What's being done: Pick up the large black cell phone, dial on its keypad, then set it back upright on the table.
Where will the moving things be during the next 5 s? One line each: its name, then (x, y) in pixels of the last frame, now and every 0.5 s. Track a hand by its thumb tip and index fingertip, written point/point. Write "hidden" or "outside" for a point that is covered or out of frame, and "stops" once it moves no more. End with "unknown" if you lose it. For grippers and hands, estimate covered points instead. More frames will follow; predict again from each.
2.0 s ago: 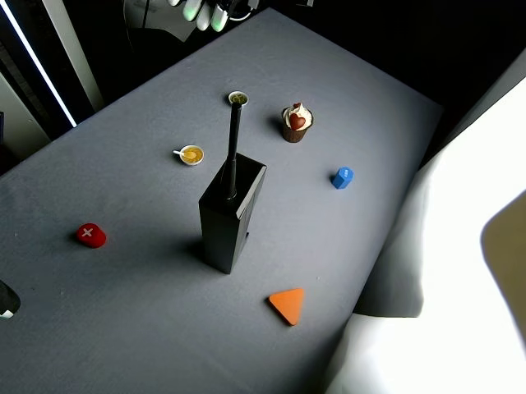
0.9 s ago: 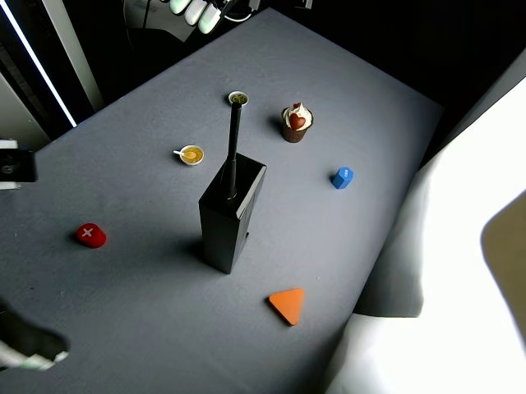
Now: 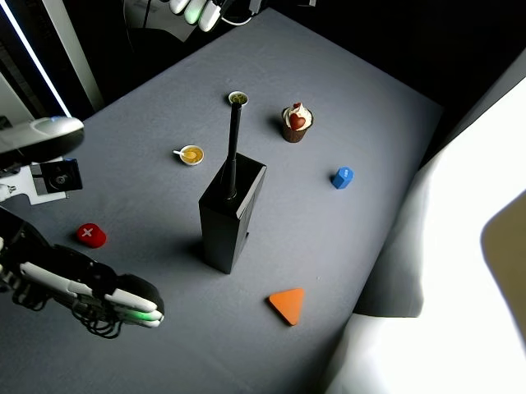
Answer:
large black cell phone: (232, 207) (232, 207) (232, 207) (232, 207) (232, 207) (233, 206) (232, 205) (231, 205) (229, 203) (230, 202) (231, 196)
left robot hand: (83, 129)/(160, 310) (124, 175)/(183, 339) (173, 188)/(223, 329) (209, 152)/(271, 285) (233, 154)/(292, 275) (237, 152)/(300, 270) (235, 144)/(301, 264) (233, 136)/(301, 258) (228, 129)/(298, 249) (224, 148)/(289, 239) (220, 165)/(279, 221)
right robot hand: (178, 0)/(175, 12) (173, 0)/(169, 9) (168, 0)/(164, 9) (169, 0)/(165, 10) (164, 0)/(159, 9) (188, 0)/(188, 25) (194, 1)/(196, 31) (195, 1)/(200, 35) (195, 2)/(200, 36) (195, 2)/(197, 37) (195, 2)/(194, 37)

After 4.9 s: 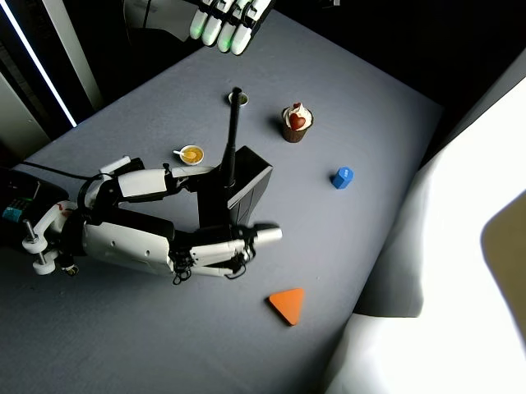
large black cell phone: (233, 201) (223, 175) (195, 137) (158, 98) (156, 89) (160, 84) (165, 84) (170, 84) (172, 82) stops
left robot hand: (222, 172)/(281, 232) (212, 141)/(269, 178) (173, 103)/(244, 112) (118, 67)/(213, 55) (111, 53)/(205, 39) (113, 46)/(209, 32) (120, 45)/(215, 32) (126, 44)/(222, 33) (129, 42)/(224, 29) stops
right robot hand: (195, 2)/(194, 38) (196, 2)/(195, 35) (207, 5)/(208, 40) (225, 12)/(222, 49) (235, 19)/(220, 56) (243, 29)/(226, 65) (243, 35)/(221, 60) (242, 41)/(217, 54) (272, 44)/(248, 73) (286, 45)/(261, 87) (251, 56)/(223, 80)

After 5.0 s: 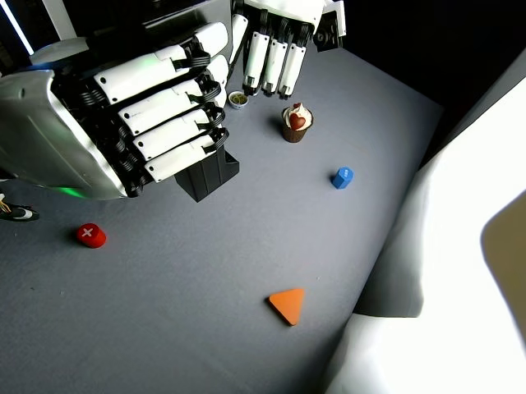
large black cell phone: (173, 80) (168, 77) (159, 108) (152, 138) (144, 168) (138, 193) (141, 199) (144, 204) (146, 206) stops
left robot hand: (130, 40)/(224, 26) (125, 37)/(219, 20) (122, 74)/(214, 70) (115, 104)/(199, 113) (108, 134)/(184, 157) (104, 160)/(173, 193) (110, 165)/(176, 200) (115, 169)/(179, 205) (120, 172)/(181, 207) (124, 175)/(182, 210) (124, 176)/(181, 210)
right robot hand: (251, 56)/(223, 80) (242, 39)/(212, 53) (221, 34)/(199, 44) (216, 46)/(203, 57) (211, 58)/(207, 70) (205, 67)/(207, 80) (194, 68)/(197, 80) (188, 69)/(190, 81) (186, 72)/(189, 84) stops

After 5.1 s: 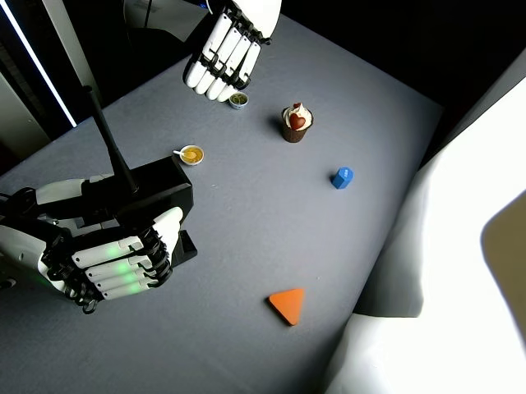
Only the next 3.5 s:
left robot hand: (123, 176)/(181, 210) (121, 176)/(178, 210) (121, 175)/(179, 209) (137, 172)/(187, 226) (137, 172)/(187, 226) (75, 143)/(167, 278) (65, 134)/(166, 284) (36, 111)/(152, 280)

